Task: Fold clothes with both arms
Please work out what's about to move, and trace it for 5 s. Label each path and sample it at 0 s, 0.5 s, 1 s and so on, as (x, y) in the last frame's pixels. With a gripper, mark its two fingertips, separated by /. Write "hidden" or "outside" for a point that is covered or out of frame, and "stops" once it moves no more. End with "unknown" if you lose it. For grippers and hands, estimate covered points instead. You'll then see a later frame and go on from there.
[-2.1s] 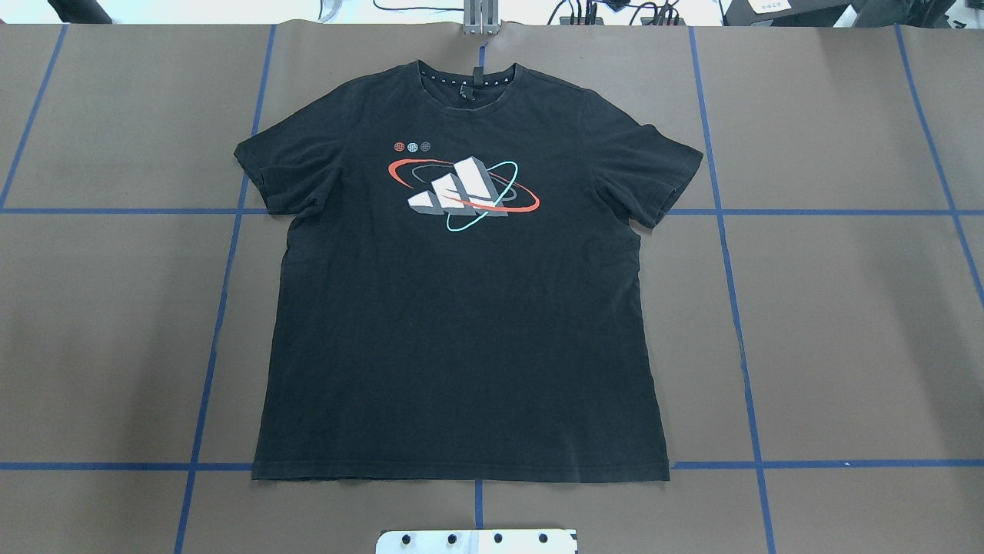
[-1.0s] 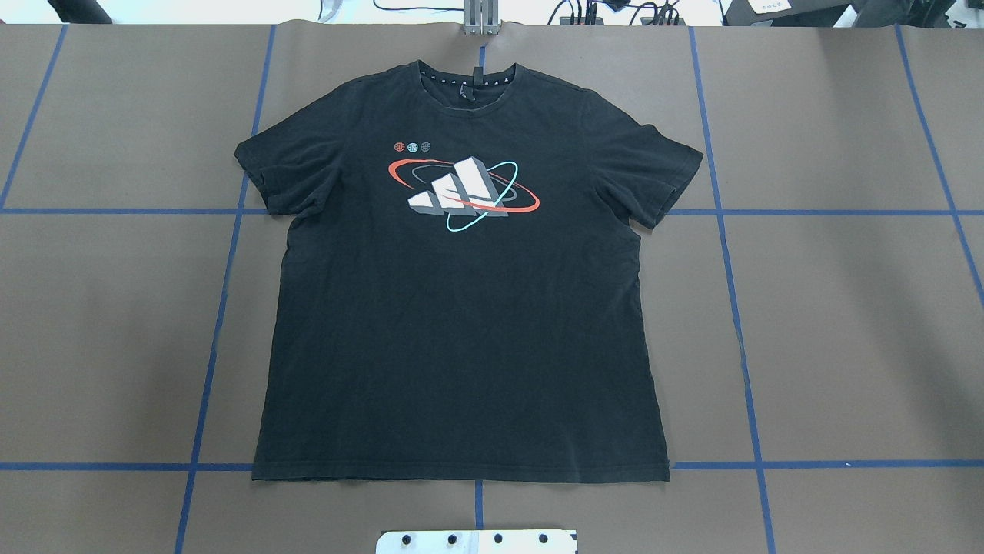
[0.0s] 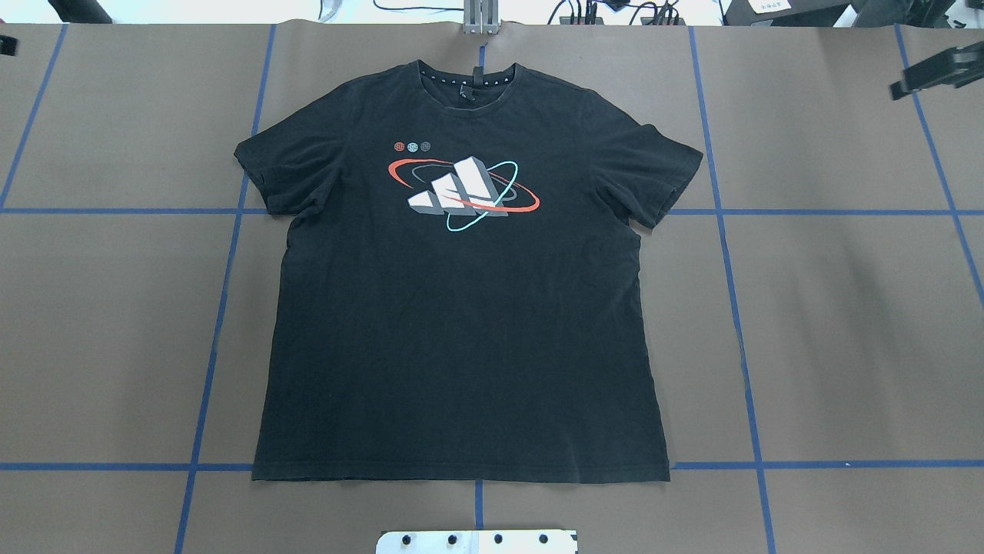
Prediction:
robot's left gripper: outside/(21, 48) (38, 26)/(88, 56) (54, 35)/(103, 65) (61, 40)/(109, 69) stops
robot's right gripper: (886, 92)/(943, 81) (735, 107)/(790, 105) (680, 148)/(728, 149) (683, 155)/(724, 154) (684, 153)/(716, 151) (687, 152)/(710, 150) (688, 155)/(703, 153) (690, 157)/(703, 156) (687, 149)/(687, 149) (642, 127)/(642, 127) (555, 140)/(555, 140)

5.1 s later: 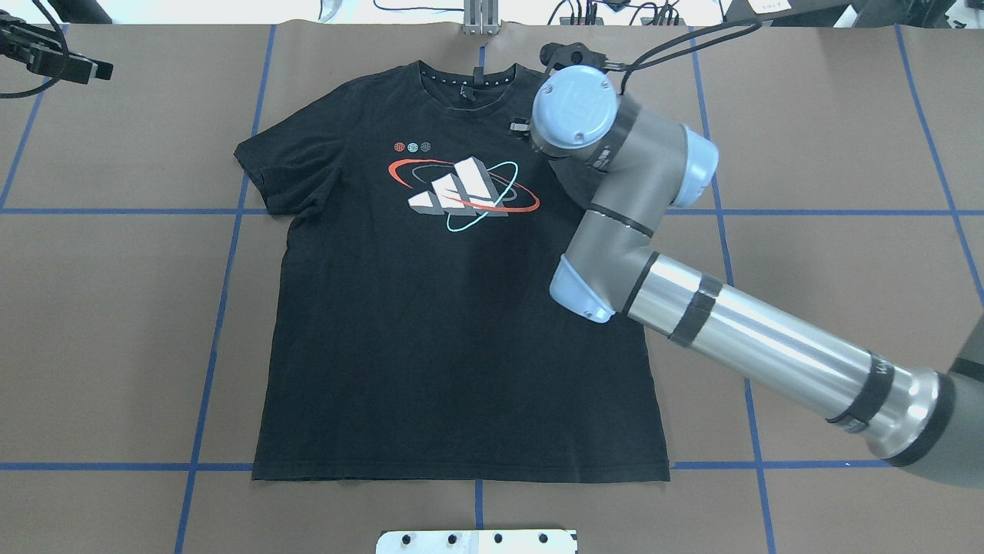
robot's left gripper: (63, 42)/(110, 71) (63, 43)/(111, 72) (80, 54)/(128, 78) (151, 91)/(203, 99) (206, 131)/(251, 132) (229, 142)/(261, 142) (242, 148)/(256, 148) (251, 145)/(252, 145) (280, 123)/(280, 123) (339, 118)/(340, 118) (361, 124)/(362, 124)
robot's right gripper: (548, 143)/(549, 143) (538, 156)/(539, 156) (527, 136)/(563, 141) (595, 105)/(654, 106) (703, 105)/(762, 99) (719, 107)/(778, 99) stops

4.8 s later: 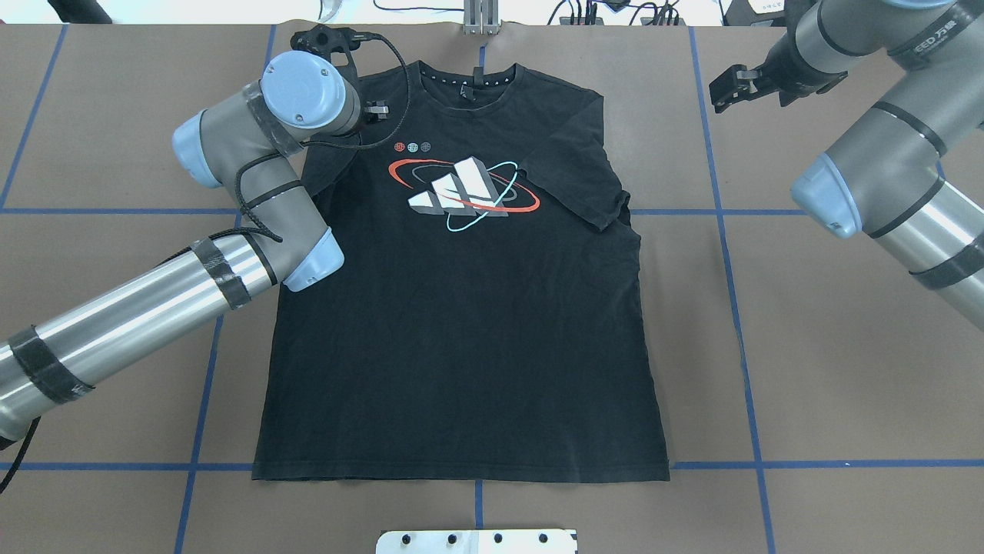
robot's left gripper: (358, 121)/(359, 121) (362, 123)/(365, 123) (321, 129)/(368, 130) (279, 171)/(336, 177) (235, 290)/(292, 298) (247, 424)/(306, 427) (245, 479)/(301, 478) (249, 483)/(295, 481) (250, 483)/(293, 482) (264, 479)/(282, 478) (270, 473)/(271, 473)
robot's right gripper: (718, 107)/(778, 100) (715, 106)/(775, 100) (682, 119)/(743, 119) (646, 213)/(708, 217) (643, 359)/(708, 364) (637, 428)/(703, 430) stops

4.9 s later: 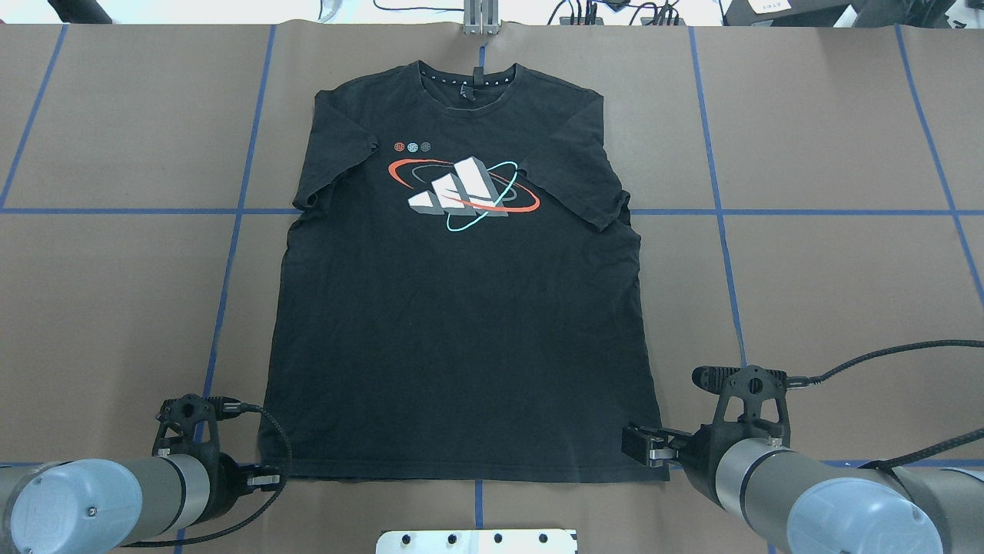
black printed T-shirt: (463, 283) (463, 283) (463, 283) (463, 283) (463, 283) (463, 283) (463, 283) (463, 283) (464, 283) (469, 342) (472, 346)
robot's left gripper: (270, 474)/(272, 474) (272, 471)/(274, 471) (276, 470)/(277, 470) (277, 471)/(278, 471) (277, 471)/(278, 471) (277, 471)/(279, 470) (279, 471)/(281, 471) (280, 471)/(282, 471) (278, 474)/(280, 474) (224, 518)/(226, 518) (249, 475)/(251, 475)
robot's right gripper: (633, 429)/(699, 431) (637, 439)/(702, 441) (649, 463)/(706, 465) (652, 475)/(690, 476) (657, 479)/(683, 479) (658, 479)/(673, 479) (661, 478)/(671, 479) (664, 472)/(664, 472) (674, 474)/(675, 474) outside (684, 503)/(684, 503)

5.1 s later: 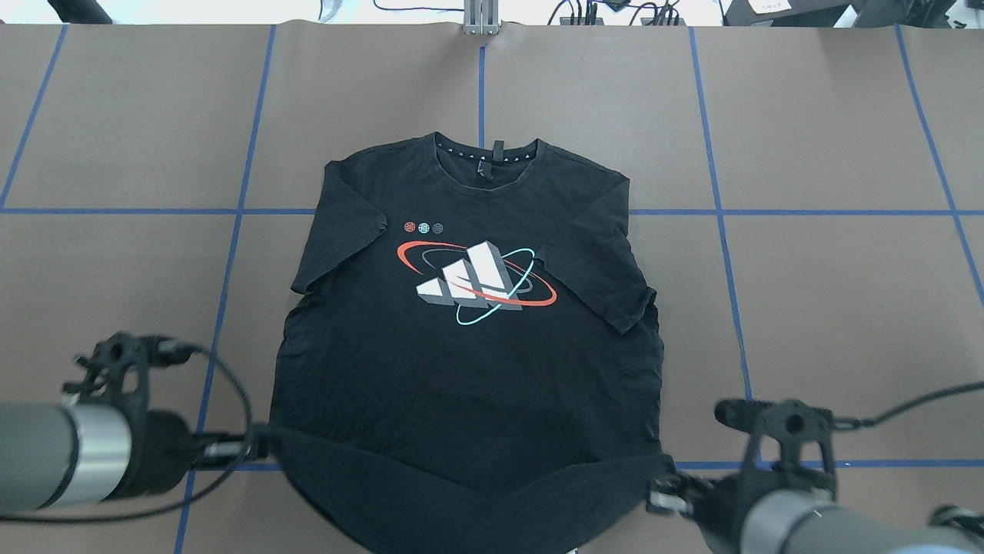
black printed T-shirt: (472, 342) (474, 293) (474, 266) (473, 257) (471, 251) stops
robot's left gripper: (259, 454)/(261, 454) (292, 293)/(293, 293) (290, 203)/(292, 202) (294, 159)/(296, 158) (309, 153)/(311, 153) (305, 155)/(307, 155) (309, 146)/(319, 148) (278, 146)/(331, 157) (242, 200)/(294, 213) (262, 286)/(310, 296) (283, 318)/(324, 324)
robot's right gripper: (674, 484)/(674, 484) (658, 351)/(658, 351) (667, 263)/(667, 263) (668, 209)/(669, 209) (666, 190)/(666, 190) (664, 185)/(665, 185) (652, 175)/(658, 177) (632, 156)/(683, 169) (626, 156)/(685, 169) stops

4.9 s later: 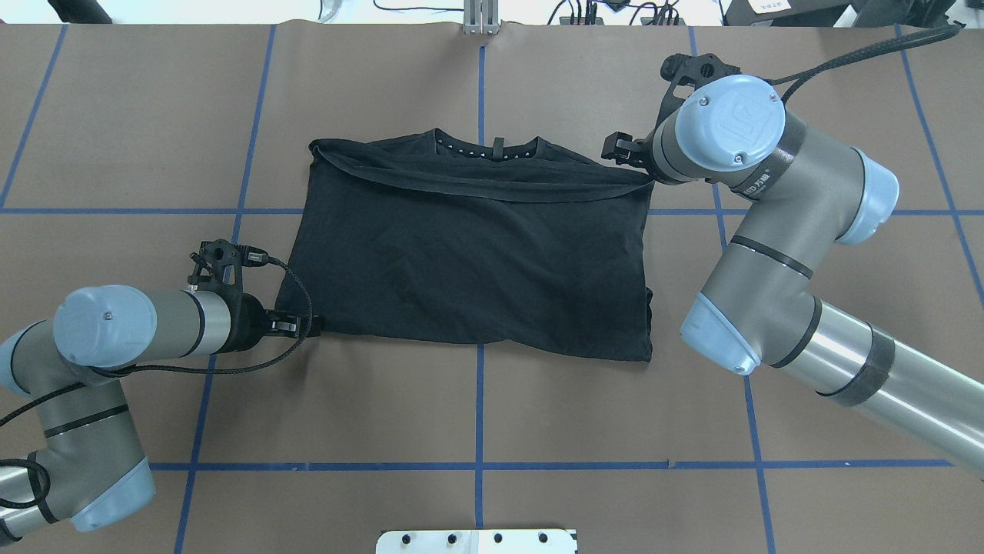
black printed T-shirt: (469, 248) (465, 246) (446, 238) (398, 220) (367, 198) (359, 190) stops
robot's left gripper: (282, 317)/(324, 323) (298, 320)/(312, 322) (276, 282)/(277, 282) (214, 164)/(215, 165) (222, 69)/(225, 70) (187, 44)/(215, 56) (139, 45)/(190, 69) stops
robot's right gripper: (621, 159)/(681, 172) (619, 160)/(678, 174) (615, 166)/(674, 179) (609, 173)/(668, 185) (601, 177)/(660, 190) (577, 179)/(635, 192) (497, 163)/(550, 182) (465, 184)/(512, 203) (463, 210)/(502, 224) (464, 219)/(496, 231) (478, 225)/(480, 225)

